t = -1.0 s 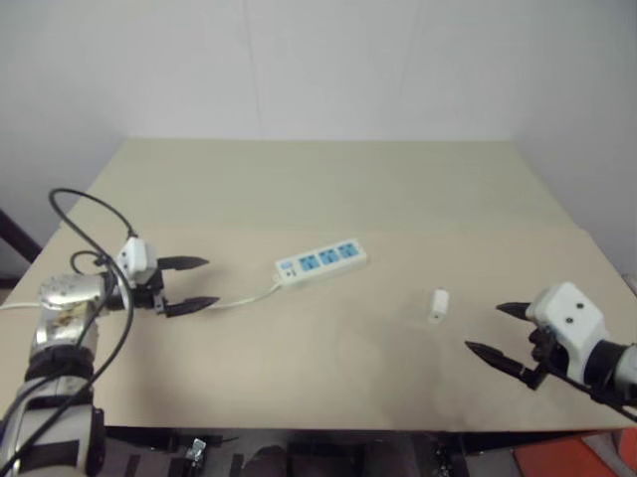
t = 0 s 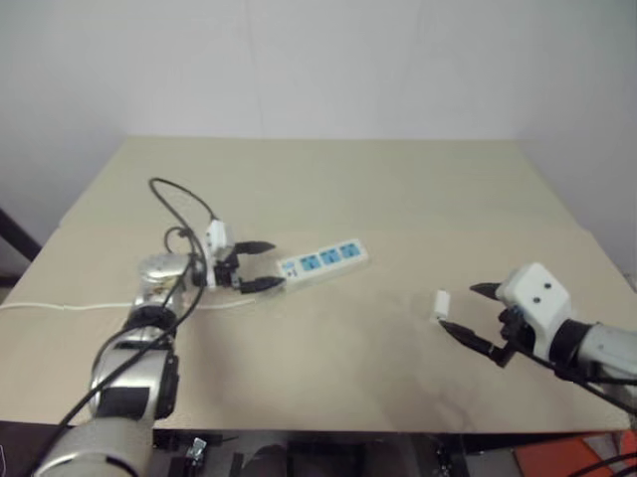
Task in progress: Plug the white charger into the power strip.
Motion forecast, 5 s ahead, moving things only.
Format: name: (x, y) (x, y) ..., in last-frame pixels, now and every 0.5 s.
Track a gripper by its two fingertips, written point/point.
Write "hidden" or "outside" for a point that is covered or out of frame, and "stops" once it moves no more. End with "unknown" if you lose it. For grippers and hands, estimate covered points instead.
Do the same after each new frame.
white power strip with blue sockets: (321, 262) (323, 264) (325, 267) (327, 273) (331, 270) (334, 279) (334, 279) (331, 279) (329, 279) (328, 283) (336, 304)
white charger: (440, 305) (440, 305) (441, 306) (443, 308) (443, 308) (438, 306) (438, 306) (434, 305) (432, 304) (430, 300) (415, 266)
left gripper: (276, 246)/(286, 279) (288, 255)/(300, 287) (293, 261)/(306, 294) (293, 268)/(308, 300) (296, 266)/(311, 292) (298, 271)/(311, 299) (298, 272)/(311, 300) (294, 272)/(307, 301) (292, 272)/(306, 301) (292, 276)/(303, 306) (299, 288)/(305, 322)
right gripper: (469, 288)/(438, 321) (479, 301)/(444, 333) (485, 304)/(448, 334) (485, 297)/(448, 326) (484, 303)/(449, 333) (443, 275)/(456, 322) (414, 304)/(451, 320) (415, 310)/(448, 315) (411, 309)/(445, 316) (416, 306)/(434, 312) (404, 263)/(411, 276)

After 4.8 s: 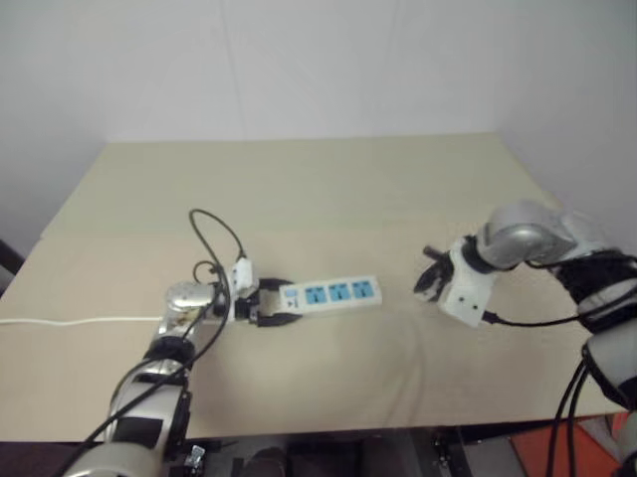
white power strip with blue sockets: (330, 295) (343, 316) stops
white charger: (429, 289) (394, 232) (355, 265) (331, 286) (331, 287) (331, 289) (331, 293) (328, 298) stops
left gripper: (295, 283)/(303, 316) (307, 295)/(309, 332) (308, 296)/(311, 333) (309, 297)/(312, 333) (309, 297)/(312, 333) (309, 297)/(313, 334) (309, 297)/(313, 334) (308, 298)/(311, 334) (307, 299)/(311, 335) (281, 293)/(284, 333) (250, 286)/(252, 331)
right gripper: (414, 291)/(430, 301) (388, 221)/(382, 240) (349, 254)/(343, 271) (325, 275)/(320, 291) (325, 276)/(320, 292) (325, 278)/(321, 295) (324, 282)/(320, 298) (322, 286)/(320, 303) (325, 286)/(320, 306) (358, 285)/(353, 316) (399, 285)/(394, 327)

